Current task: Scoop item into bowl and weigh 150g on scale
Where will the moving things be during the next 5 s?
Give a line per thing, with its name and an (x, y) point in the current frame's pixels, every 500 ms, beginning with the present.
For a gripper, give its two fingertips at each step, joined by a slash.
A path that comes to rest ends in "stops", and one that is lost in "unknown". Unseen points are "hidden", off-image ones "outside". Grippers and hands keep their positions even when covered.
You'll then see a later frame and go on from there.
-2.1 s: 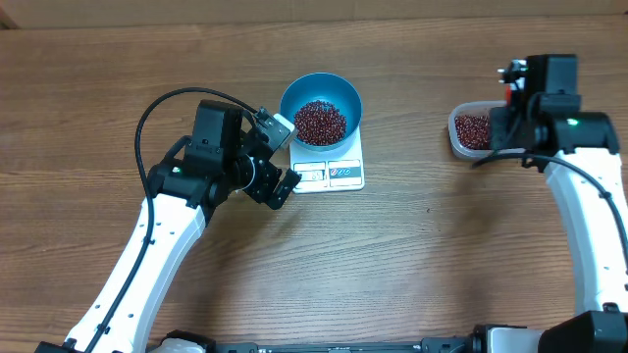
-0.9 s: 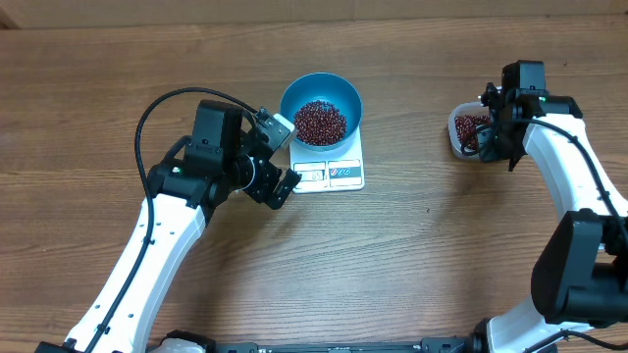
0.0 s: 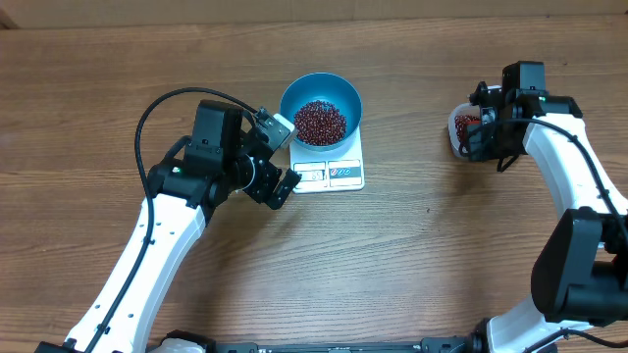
red measuring scoop: (477, 122) (471, 124) (472, 127) (474, 130) (477, 133) (483, 134) (489, 130) (486, 118) (463, 102) (436, 85) (385, 79)
robot's right gripper: (473, 149)/(473, 149) (465, 150)/(465, 150) (464, 148)/(464, 148) (473, 152)/(473, 152) (478, 151)/(478, 151) (487, 149)/(487, 149) (500, 146)/(500, 146) (496, 137)/(496, 137) (493, 124)/(493, 124) (453, 106)/(453, 106) (401, 97)/(401, 97)

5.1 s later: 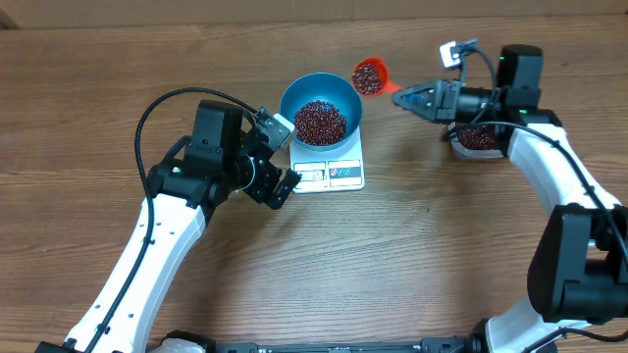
red measuring scoop: (374, 78) (350, 84) (352, 93) (346, 101) (336, 98) (349, 95) (397, 102) (469, 105) (487, 115) (486, 118) (487, 120)
robot's right gripper: (392, 98)/(392, 98) (369, 103)/(369, 103) (364, 111)/(364, 111) (356, 122)/(356, 122) (354, 119)/(354, 119) (361, 116)/(361, 116) (401, 125)/(401, 125) (482, 125)/(482, 125) (481, 137)/(481, 137) (487, 137)/(487, 137) (488, 135)/(488, 135)

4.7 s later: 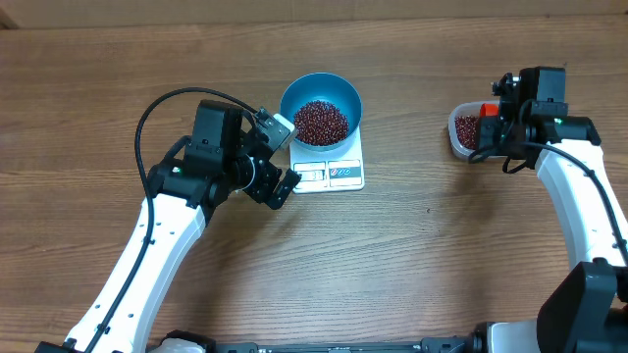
red measuring scoop: (489, 116) (486, 123) (485, 127) hidden hidden hidden hidden hidden (488, 134) (480, 131) (478, 130)
robot's right gripper: (487, 136)/(487, 136) (486, 133)/(491, 134) (486, 128)/(494, 129) (496, 129)/(496, 129) (509, 128)/(509, 128) (504, 133)/(504, 133) (490, 134)/(490, 134) (481, 135)/(481, 135) (492, 137)/(492, 137) (483, 139)/(483, 139) (480, 140)/(480, 140)

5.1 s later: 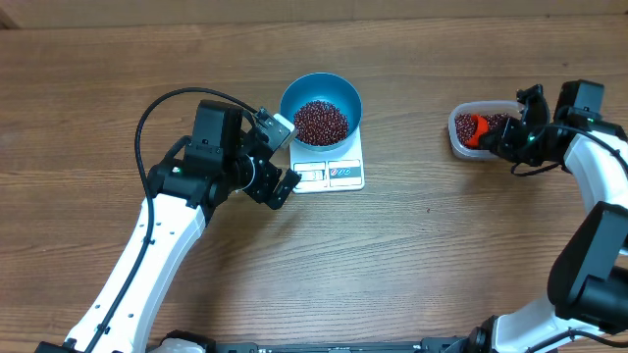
red measuring scoop: (478, 130) (475, 126) (485, 125) (489, 121) (479, 111) (429, 97) (386, 91) (353, 97) (344, 103) (342, 97) (341, 95)
robot's right gripper: (481, 140)/(481, 140) (480, 135)/(480, 135) (495, 136)/(495, 136) (506, 135)/(506, 135) (498, 126)/(498, 126) (451, 114)/(451, 114) (398, 103)/(398, 103) (370, 109)/(370, 109) (358, 114)/(358, 114) (358, 108)/(358, 108) (359, 107)/(359, 107)

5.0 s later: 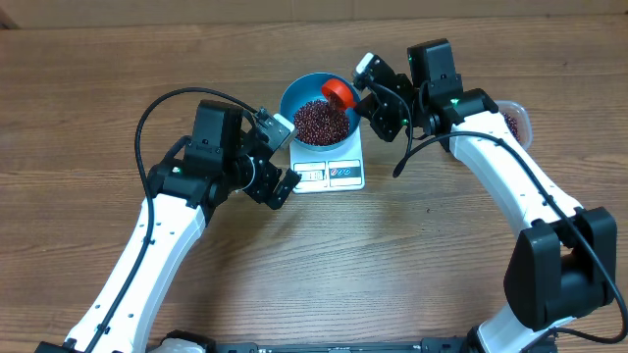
red measuring scoop: (341, 95) (361, 84) (381, 72) (401, 61) (466, 88) (500, 108) (488, 114) (476, 121) (472, 126) (477, 129) (488, 128)
robot's right gripper: (359, 107)/(359, 107) (356, 105)/(356, 105) (357, 104)/(357, 104) (419, 82)/(419, 82) (503, 113)/(503, 113) (500, 136)/(500, 136) (489, 144)/(489, 144) (476, 144)/(476, 144) (471, 143)/(471, 143) (486, 140)/(486, 140) (501, 138)/(501, 138)

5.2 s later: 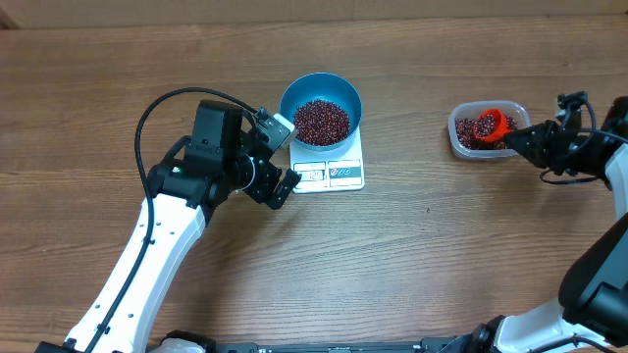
red measuring scoop: (494, 126) (487, 118) (463, 102) (392, 96) (358, 91) (337, 97) stops
robot's right gripper: (506, 139)/(506, 139) (501, 132)/(501, 132) (477, 120)/(477, 120) (411, 110)/(411, 110) (375, 105)/(375, 105) (356, 111)/(356, 111) (360, 111)/(360, 111) stops

